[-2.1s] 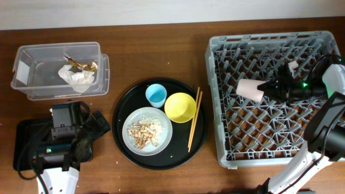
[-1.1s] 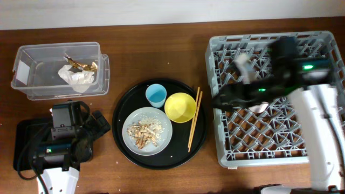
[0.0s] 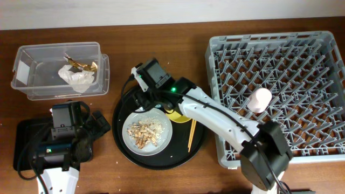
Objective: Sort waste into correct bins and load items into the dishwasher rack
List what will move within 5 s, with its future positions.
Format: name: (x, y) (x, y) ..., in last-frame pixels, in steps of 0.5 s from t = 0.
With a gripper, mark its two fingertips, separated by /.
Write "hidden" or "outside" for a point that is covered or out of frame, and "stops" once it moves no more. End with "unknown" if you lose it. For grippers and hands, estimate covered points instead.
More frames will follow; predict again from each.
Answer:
blue cup: (156, 95) hidden hidden hidden (271, 82) (273, 66) (266, 70) (264, 78) (273, 86) stops
robot's right gripper: (136, 100)/(150, 89) (144, 106)/(152, 99) (145, 97)/(145, 97) (224, 57)/(224, 57) (267, 74)/(267, 74) (284, 58)/(284, 58) (275, 65)/(275, 65) (272, 72)/(272, 74) (302, 75)/(304, 79) (272, 79)/(272, 79) (275, 83)/(284, 88)

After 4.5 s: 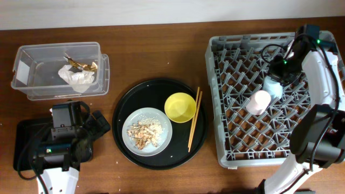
yellow bowl: (180, 107) (180, 107) (180, 107) (180, 107) (180, 107) (190, 104) (238, 90) (287, 76) (294, 90) (296, 98) (302, 100)
robot's right gripper: (272, 79)/(272, 79) (275, 83)/(284, 88) (245, 101)/(262, 105) (186, 112)/(205, 99) (157, 104)/(176, 98) (164, 107)/(175, 106) (166, 109)/(169, 109) (233, 64)/(233, 64) (292, 81)/(292, 81) (318, 97)/(316, 101) (326, 88)/(328, 90)

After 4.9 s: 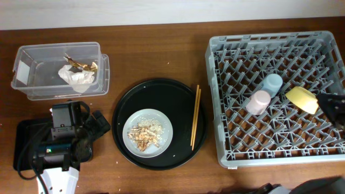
yellow bowl: (302, 100) (302, 100) (302, 100) (300, 103) (297, 107) stops
wooden chopstick: (195, 115) (195, 115) (195, 115) (195, 115) (195, 115) (195, 115) (193, 115) (186, 114) (200, 98) (230, 80) (228, 85)
robot's right gripper: (318, 95)/(319, 100) (309, 85)/(309, 85) (311, 93)/(312, 94) (300, 105)/(300, 105) (214, 94)/(235, 93) (178, 110)/(193, 110) (181, 110)/(196, 111) (180, 110)/(191, 111) (186, 113)/(186, 113) (226, 72)/(230, 71) (187, 98)/(202, 98)

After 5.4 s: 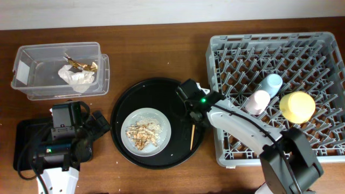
wooden chopstick: (195, 119) (197, 112) (213, 83) (223, 88) stops
robot's left gripper: (77, 137)/(102, 120) (77, 137)/(102, 120) (77, 137)/(102, 120) (77, 137)/(102, 120) (77, 137)/(102, 120) (78, 137)/(103, 120) (104, 132)/(126, 119) (146, 143)/(172, 147) (154, 134)/(181, 135) (166, 129)/(184, 128) (165, 130)/(175, 130)
robot's right gripper: (188, 117)/(199, 119) (194, 121)/(194, 121) (223, 76)/(224, 76) (215, 79)/(234, 78) (285, 91)/(315, 107) (298, 98)/(325, 117) (287, 102)/(312, 120) (283, 105)/(308, 122) stops

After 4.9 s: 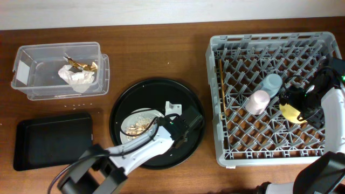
light grey plate: (145, 133) (145, 133) (145, 133) (143, 133) (141, 134) (133, 125) (106, 118) (81, 117) (70, 120) (61, 124) (58, 128)
food scraps: (143, 135) (143, 135) (143, 135) (141, 135) (138, 135) (130, 127) (104, 122) (79, 124) (71, 131) (66, 139) (63, 145)
robot's left gripper: (165, 128)/(177, 128) (167, 131)/(173, 131) (169, 130)/(169, 130) (164, 132)/(164, 132) (164, 131)/(164, 131) (162, 123)/(162, 123) (127, 101)/(127, 101) (102, 97)/(102, 97) (81, 96)/(81, 96) (55, 107)/(55, 107) (40, 113)/(40, 113)

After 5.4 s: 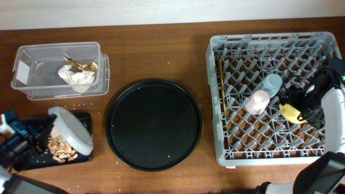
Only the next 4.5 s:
light grey plate: (71, 130) (139, 121) (152, 117) (155, 124) (155, 124) (155, 124) (155, 124) (155, 124) (158, 122) (222, 69)
robot's left gripper: (55, 115)/(55, 115) (142, 114)/(142, 114) (174, 114)/(174, 114) (165, 121)/(183, 121) (92, 131)/(123, 119) (76, 116)/(105, 100) (51, 129)/(78, 109) (51, 133)/(78, 111) stops
robot's right gripper: (283, 105)/(308, 122) (283, 105)/(308, 122) (283, 105)/(308, 122) (283, 105)/(308, 122) (288, 92)/(311, 109) (250, 97)/(264, 110) (184, 116)/(205, 114) (170, 121)/(189, 118) (180, 121)/(180, 121) (251, 61)/(252, 61)

